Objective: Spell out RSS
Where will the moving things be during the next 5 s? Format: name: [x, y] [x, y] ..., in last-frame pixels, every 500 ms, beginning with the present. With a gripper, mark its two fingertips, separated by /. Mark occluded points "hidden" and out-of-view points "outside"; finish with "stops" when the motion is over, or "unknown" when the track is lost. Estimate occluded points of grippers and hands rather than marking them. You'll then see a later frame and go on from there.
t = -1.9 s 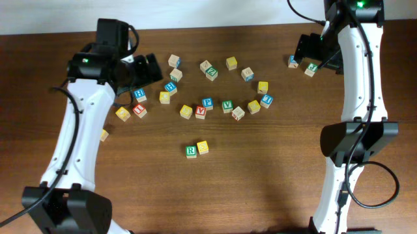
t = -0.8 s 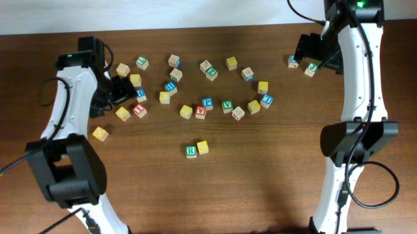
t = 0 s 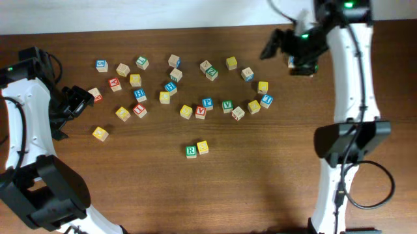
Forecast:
yellow S block: [186, 112] hidden hidden hidden hidden hidden hidden hidden [216, 146] stops
robot's left gripper: [68, 135]/[90, 108] [68, 135]/[90, 108] [68, 135]/[90, 108] [68, 135]/[90, 108] [68, 135]/[90, 108] [68, 135]/[90, 108] [68, 135]/[90, 109] [68, 135]/[90, 109] [68, 135]/[90, 109] [68, 135]/[90, 109] [101, 128]/[121, 109]
robot's right gripper: [259, 58]/[285, 71] [172, 118]/[187, 98] [183, 122]/[191, 110] [187, 116]/[191, 111] [189, 81]/[193, 77] [222, 130]/[223, 127] [214, 144]/[214, 142] [217, 150]/[217, 148] [214, 155]/[217, 125] [247, 112]/[277, 104] [246, 118]/[274, 122]

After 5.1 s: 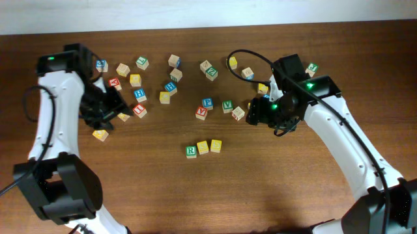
robot's left gripper: [112, 126]/[129, 115] [148, 127]/[155, 125] [147, 154]/[151, 153] [164, 159]/[165, 159] [178, 157]/[178, 157] [185, 154]/[185, 154] [187, 149]/[187, 149] [182, 151]/[182, 151] [153, 148]/[179, 137] stops
robot's right gripper: [247, 119]/[271, 124] [245, 118]/[274, 124] [247, 119]/[267, 125] [252, 124]/[252, 124] [233, 142]/[233, 142] [223, 147]/[223, 147] [221, 145]/[222, 145] [233, 146]/[233, 146] [212, 135]/[212, 135] [212, 138]/[212, 138] [238, 124]/[240, 125]

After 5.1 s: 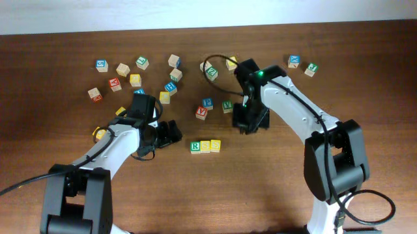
robot's left gripper: [152, 147]/[178, 137] [152, 147]/[178, 137] [152, 147]/[178, 137] [152, 147]/[178, 137] [152, 147]/[178, 137] [152, 147]/[178, 137] [151, 147]/[178, 137] [150, 144]/[174, 136] [187, 149]/[187, 149] stops
robot's right gripper: [241, 131]/[242, 131] [226, 144]/[226, 144] [222, 140]/[222, 140] [222, 140]/[222, 140] [215, 136]/[215, 136] [215, 136]/[215, 136] [209, 137]/[209, 137] [246, 148]/[246, 148] [225, 148]/[226, 148] [222, 144]/[222, 144] [229, 148]/[229, 148]

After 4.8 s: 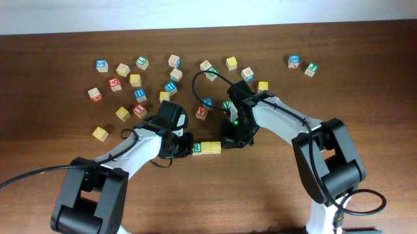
robot's left gripper: [188, 151]/[188, 151] [169, 149]/[169, 149] [144, 138]/[177, 135] [144, 138]/[177, 135] [144, 138]/[177, 134] [144, 138]/[177, 134] [144, 138]/[177, 134] [144, 139]/[176, 135] [139, 154]/[171, 152] [142, 154]/[172, 158] [111, 148]/[144, 146]
robot's right gripper: [223, 146]/[223, 146] [249, 141]/[249, 141] [272, 168]/[311, 171] [275, 121]/[310, 121] [279, 141]/[310, 131] [281, 145]/[314, 137] [285, 143]/[318, 137] stops

